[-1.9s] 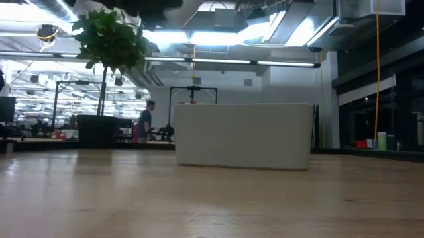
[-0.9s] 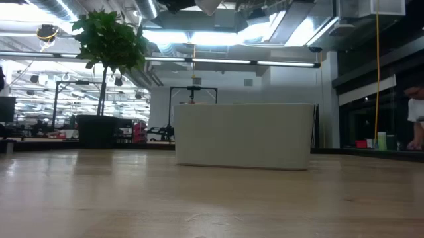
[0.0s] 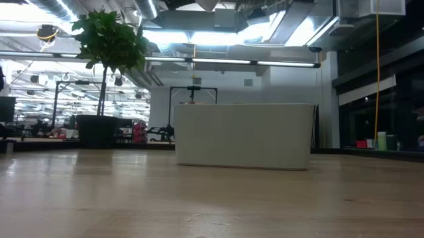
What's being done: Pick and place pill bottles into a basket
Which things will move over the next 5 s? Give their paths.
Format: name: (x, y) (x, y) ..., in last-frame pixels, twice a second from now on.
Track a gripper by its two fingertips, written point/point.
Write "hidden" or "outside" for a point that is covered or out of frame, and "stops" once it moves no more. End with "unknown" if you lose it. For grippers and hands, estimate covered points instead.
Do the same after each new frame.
white pill bottle: (209, 0) (233, 6) (266, 21) (272, 59) (275, 85) (279, 105) (282, 122) hidden hidden hidden hidden
robot's left gripper: outside (200, 32)/(203, 27) (190, 30)/(196, 25) (191, 18)/(195, 10) (191, 12)/(195, 2) (191, 11)/(196, 1) (192, 10)/outside (192, 8)/outside (192, 8)/outside (191, 11)/(194, 2) (191, 12)/(193, 5)
robot's right gripper: outside outside (263, 3)/(262, 14) (266, 46)/(265, 55) (273, 80)/(272, 87) (283, 101)/(281, 106) (281, 113)/(280, 117) (282, 125)/(281, 129) (277, 101)/(278, 112) outside/(306, 9) outside

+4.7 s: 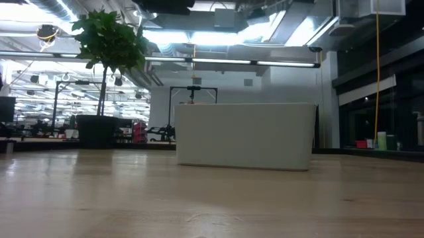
white pill bottle: hidden hidden hidden hidden hidden hidden hidden hidden hidden (314, 15) (255, 42)
robot's left gripper: (190, 12)/(194, 4) (190, 13)/(192, 7) (191, 13)/(191, 6) (191, 13)/(191, 5) (192, 16)/(193, 8) (193, 17)/(193, 10) (193, 17)/(193, 9) (193, 18)/(192, 10) (192, 19)/(192, 12) (182, 22)/(190, 17) (169, 20)/(182, 18)
robot's right gripper: outside outside outside outside outside outside outside outside outside (311, 4)/(308, 19) (253, 44)/(246, 51)

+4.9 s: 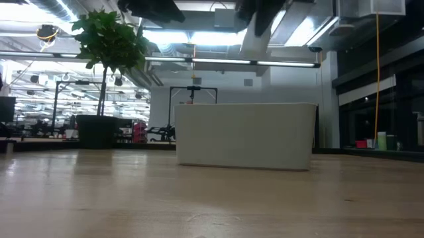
white pill bottle: (256, 34) (248, 62) (238, 76) (234, 95) (225, 112) hidden hidden hidden hidden hidden hidden
robot's left gripper: (172, 22)/(184, 20) (160, 14)/(174, 12) (163, 14)/(176, 11) (165, 16)/(177, 12) (165, 16)/(177, 13) (165, 17)/(177, 13) (165, 17)/(177, 13) (165, 16)/(177, 12) (165, 17)/(177, 12) (165, 16)/(177, 13) outside
robot's right gripper: (258, 34)/(251, 43) (245, 58)/(236, 64) (237, 72)/(229, 78) (237, 101)/(228, 105) (224, 107)/(215, 109) (217, 119)/(208, 120) (216, 123)/(207, 123) (222, 142)/(213, 141) (226, 141)/(210, 140) (216, 110)/(201, 113) (228, 68)/(219, 72)

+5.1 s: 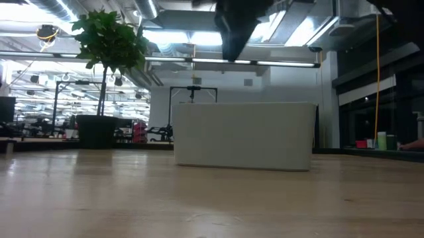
robot's right gripper: (233, 64)/(227, 64) outside outside outside outside outside outside outside outside stops

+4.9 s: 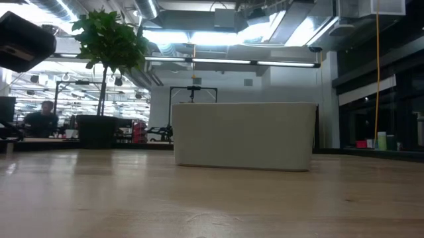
white rectangular basket: (244, 136) (244, 136) (247, 136) (260, 137) stops
white pill bottle: hidden hidden (98, 94) (198, 58) (215, 69) (258, 66) (268, 68) (272, 81) (273, 99) (271, 115) hidden
robot's left gripper: outside outside (119, 97)/(90, 94) (207, 49)/(198, 46) (224, 65)/(213, 63) (270, 59)/(262, 56) (277, 66)/(269, 62) (281, 80)/(274, 76) (282, 95)/(274, 92) (280, 117)/(271, 115) (270, 128)/(262, 126)
robot's right gripper: outside outside outside outside (332, 3)/(335, 11) (327, 1)/(329, 9) (327, 2)/(329, 9) (327, 2)/(329, 9) (330, 4)/(331, 11) stops

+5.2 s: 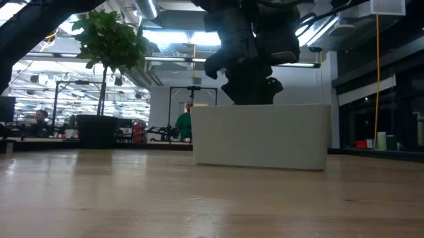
robot's left gripper: (270, 130)/(262, 128) (273, 130)/(261, 125) (272, 72)/(263, 65) outside outside (126, 34)/(114, 11) (126, 68)/(115, 47) (124, 76)/(115, 54) (117, 44)/(103, 19) stops
robot's right gripper: (331, 5)/(332, 12) (331, 5)/(332, 12) (332, 5)/(332, 13) outside outside outside outside outside (299, 25)/(298, 37) (334, 21)/(324, 40) (338, 56)/(328, 68)

